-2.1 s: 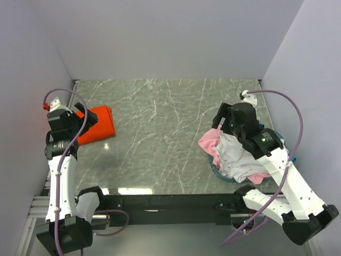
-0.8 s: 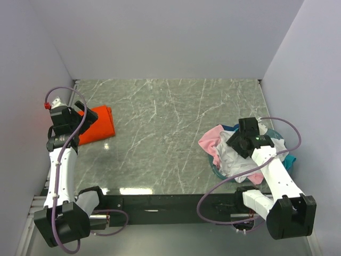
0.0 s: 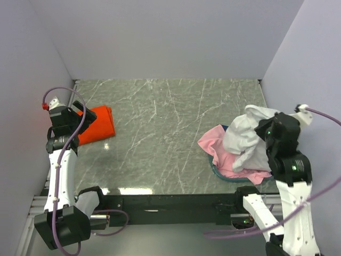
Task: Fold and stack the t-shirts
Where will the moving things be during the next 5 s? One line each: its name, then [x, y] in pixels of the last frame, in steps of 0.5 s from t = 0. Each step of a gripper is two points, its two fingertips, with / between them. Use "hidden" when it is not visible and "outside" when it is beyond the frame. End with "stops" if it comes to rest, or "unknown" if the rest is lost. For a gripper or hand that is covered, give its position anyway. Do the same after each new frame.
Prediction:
white t-shirt: [251, 138] [264, 125] [246, 122] [245, 138] [244, 146] [245, 146] [246, 146] [246, 144] [250, 128] [250, 111] [212, 91]
teal t-shirt: hidden [258, 150] [246, 149] [245, 147] stops
robot's left gripper: [81, 125]/[94, 113] [89, 118]/[104, 108] [89, 120]/[104, 110] [90, 123]/[105, 113] [91, 124]/[106, 114] [91, 125]/[106, 114] [92, 125]/[106, 115] [93, 124]/[107, 114] [94, 122]/[108, 112] [94, 122]/[108, 111] [90, 120]/[105, 109]
robot's right gripper: [263, 121]/[263, 121] [281, 94]/[281, 94] [270, 88]/[270, 88] [247, 129]/[254, 133] [241, 132]/[249, 137] [243, 132]/[254, 139] [248, 127]/[259, 134] [252, 122]/[252, 122] [273, 94]/[273, 94] [283, 49]/[283, 49] [217, 16]/[217, 16]

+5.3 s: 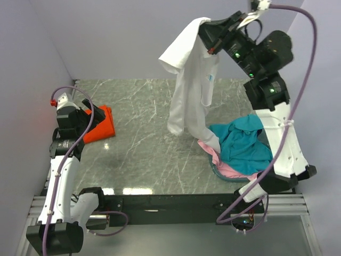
white t-shirt: [192, 80] [175, 121] [172, 121] [171, 120] [165, 119] [163, 125] [166, 139] [166, 139] [166, 139] [166, 139] [164, 134]
robot's left gripper: [88, 121]/[103, 110] [91, 124]/[106, 114] [110, 127]/[124, 119] [114, 122]/[127, 114] [113, 121]/[127, 113] [112, 119]/[126, 111] [117, 121]/[128, 114] [116, 123]/[124, 119] [115, 122]/[123, 118] [115, 123]/[121, 120] [117, 122]/[117, 122]
robot's right gripper: [194, 22]/[194, 22] [157, 95]/[169, 96] [171, 128]/[183, 128] [168, 139]/[180, 139] [161, 130]/[167, 129] [155, 140]/[155, 140] [175, 157]/[175, 157] stops

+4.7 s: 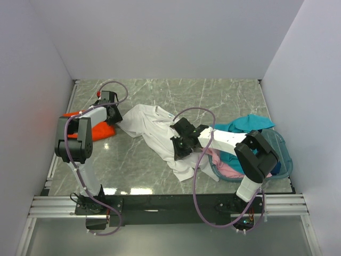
white t-shirt: [166, 139] [163, 130] [160, 122] [158, 113] [157, 120] [157, 127] [157, 129] [157, 126] [155, 111] [153, 84] [147, 93]
robot's left gripper: [115, 123]/[120, 121] [118, 121]/[118, 121] [98, 88]/[98, 88] [92, 99]/[92, 99] [95, 116]/[95, 116] [96, 116]/[96, 116] [96, 117]/[96, 117] [97, 116]/[97, 116] [96, 83]/[96, 83] [75, 34]/[75, 34] [30, 32]/[30, 32]
robot's right gripper: [176, 159]/[176, 159] [177, 156]/[177, 156] [182, 89]/[182, 89] [184, 111]/[184, 111] [182, 157]/[191, 154] [182, 166]/[189, 165] [182, 167]/[187, 167] [185, 164]/[185, 164] [192, 98]/[192, 98] [211, 56]/[211, 56] [246, 48]/[246, 48]

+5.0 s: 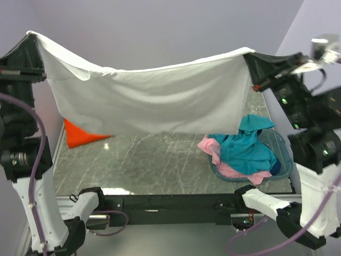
white t-shirt: [147, 93] [146, 112] [144, 91] [142, 100] [149, 131] [147, 143] [147, 143] [147, 143] [147, 140] [147, 131] [149, 125]
robot's left gripper: [33, 32]/[33, 32] [82, 49]/[82, 49] [52, 44]/[52, 44] [6, 48]/[6, 48] [89, 57]/[90, 57] [102, 83]/[113, 73] [118, 107]/[129, 98] [131, 117]/[141, 107] [134, 114]/[144, 104] [135, 103]/[145, 95] [141, 96]/[151, 89]
robot's right gripper: [242, 48]/[242, 48] [209, 59]/[209, 59] [224, 58]/[224, 58] [247, 57]/[247, 57] [203, 59]/[203, 59] [195, 87]/[206, 88] [178, 99]/[190, 98] [171, 121]/[183, 120] [172, 126]/[183, 126] [172, 129]/[183, 129] [175, 130]/[186, 130]

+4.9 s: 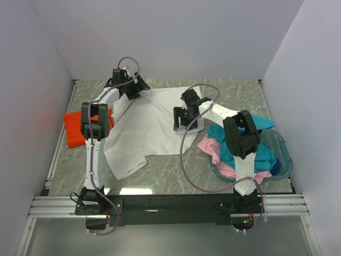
robot's left gripper: [140, 96]/[150, 89] [142, 95]/[152, 89] [136, 75]/[147, 69] [120, 115]/[135, 108] [102, 132]/[118, 121] [111, 153]/[123, 143] [113, 169]/[120, 161] [115, 179]/[121, 172] [117, 179]/[119, 175] [119, 175]/[119, 175] [114, 166]/[114, 166]
robot's right gripper: [174, 130]/[186, 130] [182, 138]/[193, 138] [187, 144]/[196, 144] [191, 147]/[197, 147] [195, 147]/[195, 147] [200, 144]/[200, 144] [202, 142]/[203, 142] [202, 142]/[202, 142] [202, 141]/[202, 141] [203, 141]/[203, 141] [207, 147]/[207, 147]

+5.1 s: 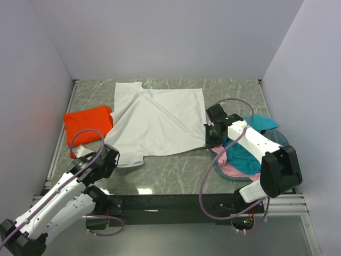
robot's left gripper: [113, 166]/[113, 166] [104, 164]/[104, 164] [108, 155]/[108, 155] [111, 135]/[111, 135] [116, 116]/[116, 116] [117, 114]/[117, 114] [110, 111]/[122, 102] [103, 124]/[115, 113] [97, 141]/[106, 130] [102, 143]/[109, 133] [107, 145]/[110, 140]
robot's right gripper: [207, 147]/[207, 147] [210, 155]/[210, 155] [211, 160]/[211, 160] [210, 154]/[210, 154] [210, 148]/[210, 148] [209, 144]/[209, 144] [201, 137]/[212, 137] [196, 130]/[207, 131] [189, 140]/[200, 140] [188, 144]/[199, 144] [189, 148]/[200, 147]

